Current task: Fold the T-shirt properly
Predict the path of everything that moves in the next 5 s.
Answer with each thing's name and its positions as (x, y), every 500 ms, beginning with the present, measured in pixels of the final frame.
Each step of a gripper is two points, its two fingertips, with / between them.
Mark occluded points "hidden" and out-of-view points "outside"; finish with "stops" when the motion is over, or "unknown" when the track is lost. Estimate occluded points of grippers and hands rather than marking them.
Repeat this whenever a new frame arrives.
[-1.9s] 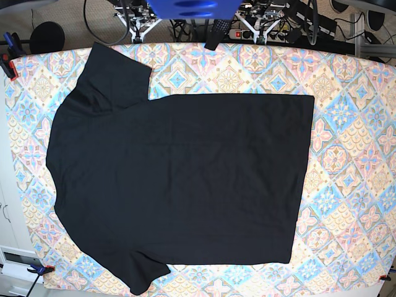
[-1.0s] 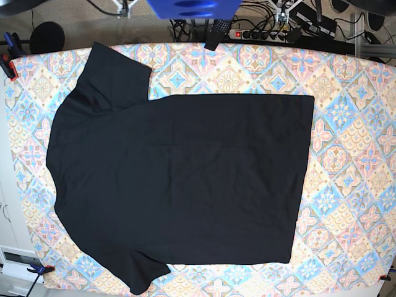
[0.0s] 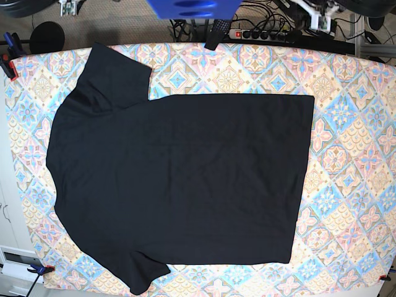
black T-shirt: (173, 173) (173, 173) (173, 173) (173, 173) (172, 173) (172, 173) (172, 169) (173, 154) (173, 138) (174, 126) (175, 134)
robot's left gripper: (299, 23)/(297, 22) (310, 79)/(303, 81) (305, 87)/(298, 93) (296, 106)/(290, 114) (286, 107)/(286, 107) (286, 104)/(285, 105) (286, 104)/(285, 105) (285, 98)/(285, 99) (293, 66)/(292, 67) (299, 37)/(298, 37) (303, 85)/(303, 85)
robot's right gripper: (77, 7)/(76, 7) (80, 36)/(80, 36) (98, 51)/(96, 50) (98, 58)/(96, 57) (80, 78)/(69, 72) (96, 63)/(86, 56) (112, 63)/(101, 59) (116, 52)/(116, 52) (96, 25)/(95, 25) (95, 8)/(94, 7) (87, 36)/(86, 36)

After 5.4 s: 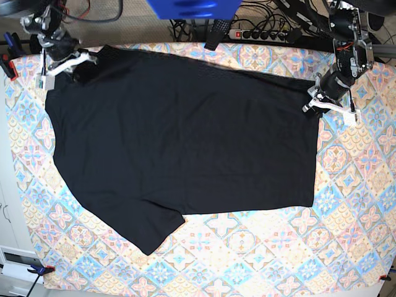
black T-shirt: (176, 140) (180, 146) (180, 147) (180, 147) (180, 147) (180, 147) (179, 147) (179, 147) (175, 133) (174, 121) (176, 117)
robot's left gripper: (303, 113)/(303, 114) (297, 111)/(297, 111) (297, 114)/(297, 114) (315, 107)/(309, 116) (301, 75)/(295, 84) (298, 89)/(293, 98) (294, 92)/(293, 93) (294, 91)/(294, 93) (295, 82)/(294, 83) (303, 63)/(302, 64) (310, 52)/(300, 63)
robot's right gripper: (92, 77)/(91, 76) (87, 119)/(87, 118) (105, 135)/(104, 135) (102, 123)/(90, 121) (94, 102)/(81, 99) (94, 98)/(82, 96) (85, 72)/(75, 67) (80, 92)/(72, 85) (71, 71)/(70, 70) (69, 54)/(66, 52) (64, 61)/(55, 55)

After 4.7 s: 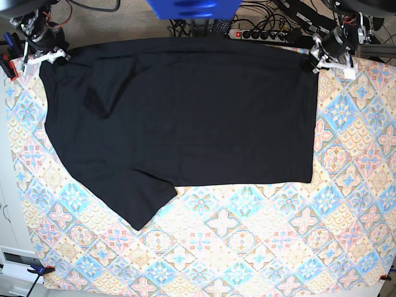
robot's left gripper: (304, 58)/(303, 60) (327, 55)/(317, 69) (354, 113)/(343, 126) (339, 147)/(325, 160) (318, 162)/(302, 173) (293, 167)/(291, 168) (290, 158)/(289, 159) (301, 145)/(300, 145) (303, 137)/(302, 138) (307, 136)/(305, 136) (306, 133)/(305, 134)
robot's right gripper: (69, 56)/(62, 50) (60, 63)/(50, 57) (40, 88)/(29, 84) (70, 139)/(57, 137) (74, 134)/(61, 132) (73, 134)/(60, 133) (78, 157)/(66, 155) (79, 165)/(67, 164) (84, 162)/(72, 163) (89, 167)/(87, 167) (74, 170)/(62, 170)

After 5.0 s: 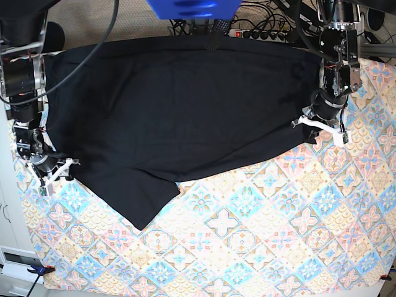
black T-shirt: (173, 113) (173, 113) (173, 113) (173, 113) (173, 113) (172, 113) (171, 113) (169, 109) (167, 97) (166, 91) (166, 90)
robot's left gripper: (306, 133)/(305, 134) (306, 133)/(305, 134) (305, 133)/(304, 134) (306, 133)/(305, 134) (306, 133)/(304, 134) (305, 133)/(304, 134) (306, 134)/(305, 135) (315, 131)/(314, 131) (322, 113)/(321, 113) (316, 92)/(314, 92) (325, 87)/(312, 91)
robot's right gripper: (74, 170)/(62, 170) (75, 170)/(61, 170) (94, 166)/(80, 168) (86, 172)/(72, 172) (91, 166)/(68, 166) (87, 166)/(84, 166) (78, 182)/(76, 182) (71, 157)/(69, 157) (61, 131)/(59, 131) (63, 112)/(59, 113) (55, 122)/(46, 126)

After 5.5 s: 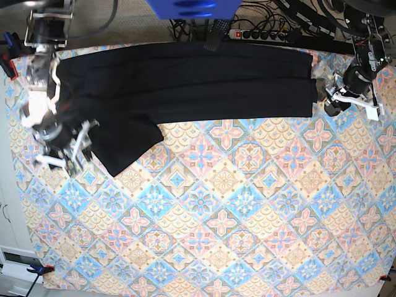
black T-shirt: (166, 90) (166, 90) (166, 90) (166, 89) (166, 89) (166, 89) (166, 89) (166, 89) (167, 87) (169, 85) (171, 84)
robot's right gripper: (86, 153)/(72, 161) (103, 141)/(91, 149) (108, 142)/(98, 148) (105, 128)/(104, 129) (98, 138)/(90, 142) (104, 138)/(87, 146) (111, 138)/(99, 145) (109, 139)/(105, 141) (91, 139)/(91, 140) (76, 94)/(76, 95) (80, 69)/(78, 71)

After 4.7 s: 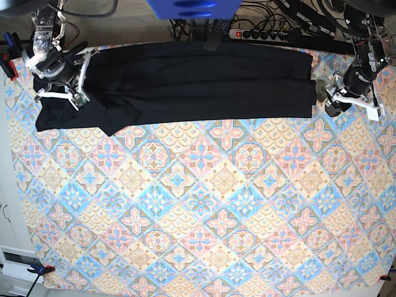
black T-shirt: (171, 84) (171, 84) (171, 84) (171, 84) (171, 84) (178, 85) (195, 88) (211, 91) (215, 93) (203, 92) (197, 92)
robot's left gripper: (337, 105)/(326, 112) (337, 96)/(327, 102) (323, 88)/(311, 91) (306, 82)/(294, 85) (297, 79)/(285, 82) (292, 81)/(284, 82) (286, 86)/(284, 86) (336, 101)/(335, 102) (324, 100)/(323, 100) (288, 95)/(287, 95) (255, 102)/(253, 102)
robot's right gripper: (78, 84)/(77, 85) (77, 67)/(69, 72) (63, 58)/(54, 63) (66, 61)/(57, 66) (65, 65)/(56, 70) (65, 65)/(56, 70) (64, 68)/(55, 73) (66, 68)/(57, 73) (66, 68)/(57, 74) (63, 81)/(54, 86) (53, 80)/(44, 85)

